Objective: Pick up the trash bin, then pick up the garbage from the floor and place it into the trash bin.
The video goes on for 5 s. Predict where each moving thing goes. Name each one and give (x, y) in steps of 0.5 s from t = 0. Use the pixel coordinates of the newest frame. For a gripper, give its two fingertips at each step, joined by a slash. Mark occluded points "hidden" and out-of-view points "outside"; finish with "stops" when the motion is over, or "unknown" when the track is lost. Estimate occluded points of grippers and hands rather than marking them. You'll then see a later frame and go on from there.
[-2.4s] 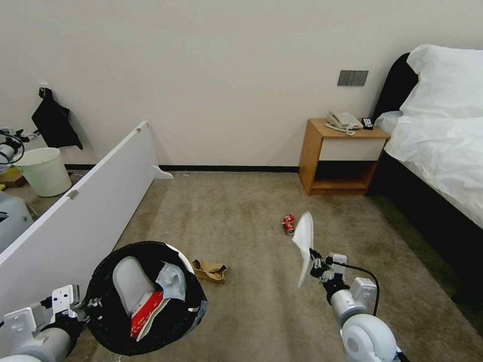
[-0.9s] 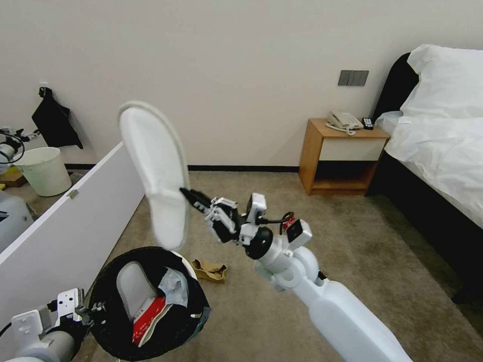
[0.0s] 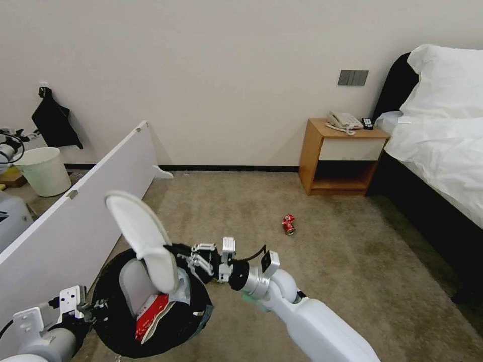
trash bin with black liner: (152, 301) (153, 300) (152, 305) (150, 306) (152, 305) (154, 301) (151, 301) (138, 306) (124, 312) (116, 317) (118, 317)
white slipper: (145, 238) (140, 268) (146, 287) (149, 293) (146, 292) (144, 290) (140, 291) (127, 297) (115, 304) (108, 310) (110, 310)
robot's left gripper: (107, 296)/(108, 296) (109, 296)/(109, 296) (108, 295)/(108, 295) (108, 294)/(108, 294) (109, 294)/(109, 294) (110, 294)/(110, 294) (109, 295)/(109, 295) (95, 305)/(96, 305) (78, 314)/(78, 314) (64, 324)/(64, 324) (66, 325)/(66, 325)
robot's right gripper: (167, 249)/(167, 250) (162, 274)/(162, 274) (165, 289)/(165, 289) (172, 292)/(172, 292) (171, 285)/(166, 303) (176, 272)/(166, 309) (189, 237)/(178, 274) (264, 201)/(241, 212) (323, 238)/(296, 245) (343, 268)/(313, 271) (339, 284)/(309, 288)

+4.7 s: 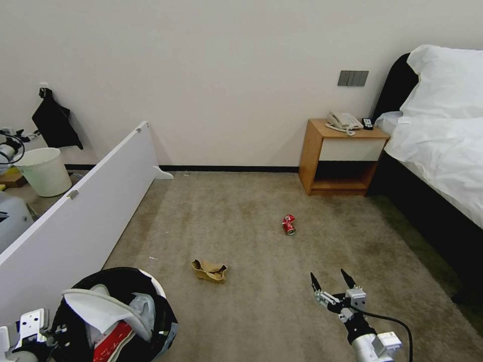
trash bin with black liner: (114, 320) (120, 315) (121, 312) (121, 310) (122, 308) (122, 308) (122, 309) (122, 311) (117, 313) stops
white slipper: (106, 313) (112, 308) (113, 305) (113, 302) (113, 300) (113, 300) (113, 301) (114, 304) (109, 305) stops
brown paper bag: (209, 271) (209, 271) (208, 282) (208, 293) (206, 309) (205, 325) (205, 333) stops
robot's left gripper: (66, 324)/(66, 324) (72, 318)/(72, 317) (75, 311)/(75, 311) (75, 310)/(75, 309) (74, 309)/(74, 309) (73, 310)/(73, 310) (74, 310)/(74, 309) (74, 313)/(74, 313) (67, 313)/(67, 313) stops
robot's right gripper: (342, 273)/(312, 277) (338, 286)/(307, 290) (337, 285)/(307, 289) (339, 284)/(308, 288) (337, 284)/(307, 288) (335, 284)/(305, 289) (333, 284)/(303, 290) (328, 285)/(299, 292) stops

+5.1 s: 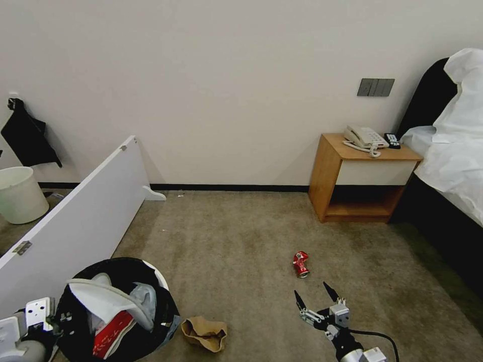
trash bin with black liner: (118, 311) (122, 308) (122, 308) (123, 308) (126, 305) (128, 303) (131, 302) stops
white slipper: (109, 302) (114, 300) (115, 299) (115, 299) (117, 297) (120, 294) (122, 291) stops
brown paper bag: (205, 333) (212, 331) (226, 329) (235, 328) stops
robot's left gripper: (68, 311)/(69, 311) (74, 305)/(75, 305) (74, 305)/(74, 305) (73, 305)/(73, 305) (77, 304)/(77, 304) (81, 299)/(81, 299) (81, 296)/(81, 296) (83, 295)/(83, 295) stops
robot's right gripper: (325, 286)/(296, 294) (325, 285)/(296, 293) (324, 286)/(295, 294) (318, 281)/(290, 290) (290, 274)/(267, 289) (271, 282)/(251, 302) (242, 293)/(222, 313) (225, 295)/(204, 316) (231, 311)/(211, 330) (231, 314)/(210, 333) (233, 323)/(216, 339)

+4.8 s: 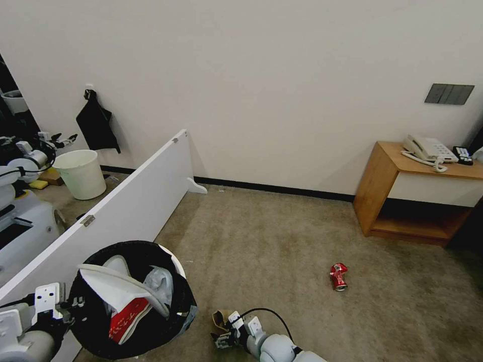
trash bin with black liner: (133, 300) (133, 300) (133, 300) (134, 299) (136, 299) (143, 298) (159, 294) (173, 294) stops
white slipper: (124, 289) (124, 289) (124, 288) (125, 288) (127, 288) (135, 288) (151, 284) (165, 285) (167, 286) stops
brown paper bag: (235, 328) (235, 328) (235, 327) (237, 299) (237, 256) (227, 224) (229, 188) (223, 179) (189, 213) (155, 247) (153, 263)
robot's left gripper: (83, 292)/(84, 292) (83, 292)/(84, 292) (83, 292)/(83, 292) (84, 292)/(84, 292) (88, 290)/(88, 290) (96, 289)/(97, 289) (119, 279)/(119, 279) (135, 279)/(135, 279) stops
robot's right gripper: (233, 318)/(213, 337) (231, 327)/(219, 336) (225, 330)/(225, 330) (224, 318)/(224, 318) (227, 261)/(227, 261) (215, 225)/(215, 225) (224, 181)/(224, 181) (208, 168)/(208, 168) (152, 186)/(152, 186) (136, 252)/(136, 252) (144, 276)/(144, 276)

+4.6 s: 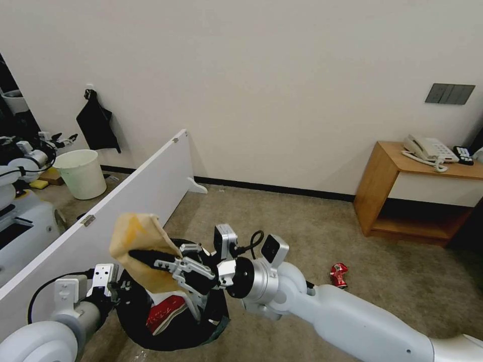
trash bin with black liner: (173, 295) (172, 297) (172, 300) (172, 302) (172, 301) (171, 300) (170, 303) (169, 305) (164, 306) (163, 305) (168, 310)
brown paper bag: (149, 253) (154, 266) (159, 278) (163, 283) (162, 285) (162, 289) (162, 309) (161, 318) (158, 320) (158, 318) (163, 324)
robot's left gripper: (132, 278)/(132, 278) (134, 278)/(134, 278) (132, 281)/(133, 281) (134, 283)/(134, 283) (134, 281)/(134, 281) (134, 281)/(134, 281) (132, 284)/(132, 284) (131, 288)/(131, 288) (124, 289)/(124, 289) (123, 293)/(123, 293) (129, 296)/(130, 296)
robot's right gripper: (138, 257)/(138, 257) (143, 279)/(143, 279) (147, 283)/(147, 283) (153, 282)/(153, 282) (152, 287)/(150, 292) (156, 284)/(144, 304) (166, 278)/(151, 307) (167, 273)/(154, 305) (244, 183)/(223, 197) (358, 228)/(327, 231) (415, 285)/(373, 281)

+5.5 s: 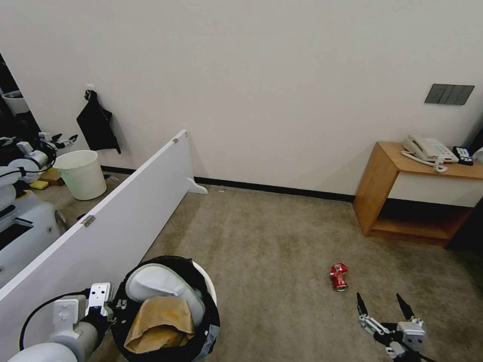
robot's right gripper: (397, 299)/(358, 297) (388, 302)/(350, 301) (387, 302)/(349, 302) (385, 304)/(348, 303) (381, 309)/(344, 307) stops

